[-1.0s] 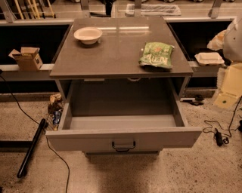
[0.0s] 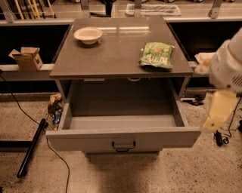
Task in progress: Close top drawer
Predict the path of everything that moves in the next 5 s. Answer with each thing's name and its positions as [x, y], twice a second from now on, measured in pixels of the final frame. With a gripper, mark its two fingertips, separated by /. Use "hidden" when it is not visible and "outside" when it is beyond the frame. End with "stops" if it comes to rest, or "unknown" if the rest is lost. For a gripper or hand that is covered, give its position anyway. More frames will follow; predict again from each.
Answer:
grey drawer with black handle: [123, 115] [123, 115] [123, 115] [123, 115] [123, 115] [123, 115] [123, 115] [123, 114] [123, 112] [123, 110] [123, 106]
robot gripper: [195, 71]/[203, 130] [187, 90]/[195, 144] [179, 109]/[186, 157] [173, 128]/[179, 164] [171, 145]/[172, 159] [169, 145]/[171, 157] [167, 143]/[168, 152] [164, 140]/[166, 146] [163, 135]/[166, 141] [163, 131]/[167, 145] [163, 121]/[173, 157]

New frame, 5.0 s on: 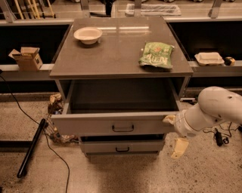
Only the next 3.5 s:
grey drawer with black handle: [123, 106] [123, 103] [123, 103] [122, 102] [122, 99] [121, 96] stops
robot gripper: [163, 121]/[173, 157] [163, 116]/[171, 154] [162, 118]/[167, 136] [162, 115]/[165, 124] [162, 106]/[166, 127] [163, 96]/[168, 130] [168, 92]/[174, 130] [172, 91]/[178, 130]

